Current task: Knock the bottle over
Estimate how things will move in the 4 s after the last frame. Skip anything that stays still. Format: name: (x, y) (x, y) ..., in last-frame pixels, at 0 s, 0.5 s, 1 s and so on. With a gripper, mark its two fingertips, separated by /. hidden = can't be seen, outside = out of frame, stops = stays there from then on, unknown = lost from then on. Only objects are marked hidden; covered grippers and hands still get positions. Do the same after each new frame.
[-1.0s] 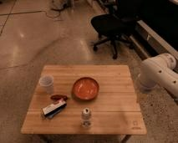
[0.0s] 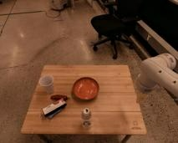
small silver can-shaped bottle: (86, 118) (86, 118) (86, 118) (86, 118) (86, 118) (86, 118) (86, 118) (86, 121) (86, 123)
robot gripper: (139, 102)/(137, 94) (139, 102)/(137, 94) (138, 103)/(137, 94) (134, 107)/(133, 98) (125, 115)/(124, 107) (114, 122)/(114, 113) (102, 125)/(103, 116) (96, 129)/(97, 120) (96, 133)/(97, 124)

